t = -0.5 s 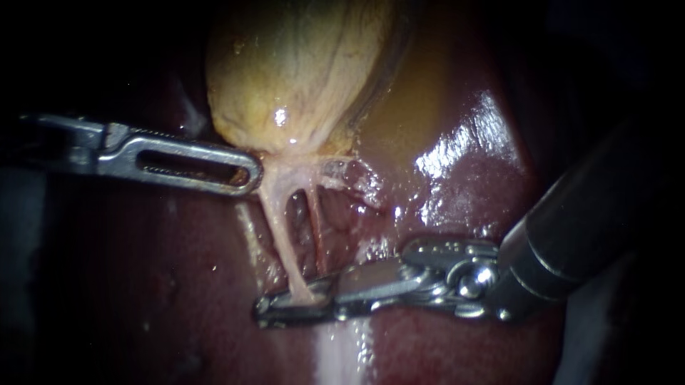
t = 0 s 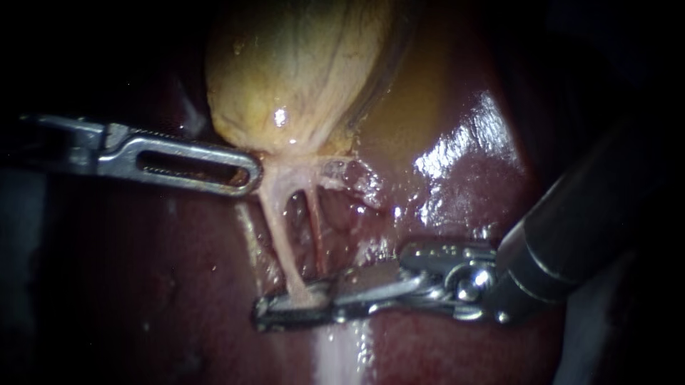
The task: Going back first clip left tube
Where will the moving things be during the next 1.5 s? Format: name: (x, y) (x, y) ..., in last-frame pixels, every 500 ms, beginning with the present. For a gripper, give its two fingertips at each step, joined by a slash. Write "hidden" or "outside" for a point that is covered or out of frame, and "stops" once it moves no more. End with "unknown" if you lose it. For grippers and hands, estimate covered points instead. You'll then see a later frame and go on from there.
white surgical clip: (298, 303) (294, 284) (297, 285) (300, 286)
right gripper: (257, 306)/(254, 322) (257, 265)/(248, 322) (306, 242)/(303, 304) (356, 219)/(357, 286)

